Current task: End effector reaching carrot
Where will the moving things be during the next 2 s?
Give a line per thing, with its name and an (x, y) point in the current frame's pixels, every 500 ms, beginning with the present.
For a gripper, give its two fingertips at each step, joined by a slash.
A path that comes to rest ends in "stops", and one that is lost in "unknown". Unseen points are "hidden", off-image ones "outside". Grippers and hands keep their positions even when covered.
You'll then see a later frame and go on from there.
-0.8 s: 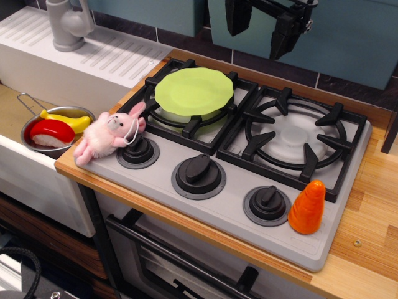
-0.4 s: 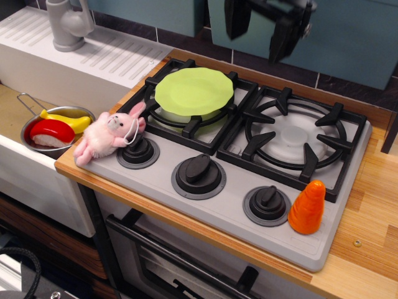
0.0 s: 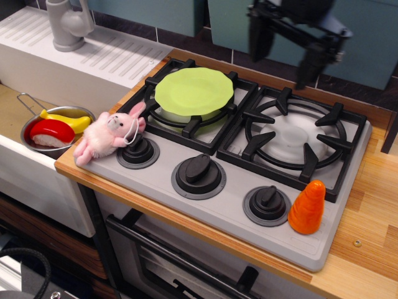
black gripper: (256, 62)/(299, 89) (247, 90)/(292, 120) (244, 116)/(293, 149) (281, 133)/(336, 171) (303, 156)/(360, 197)

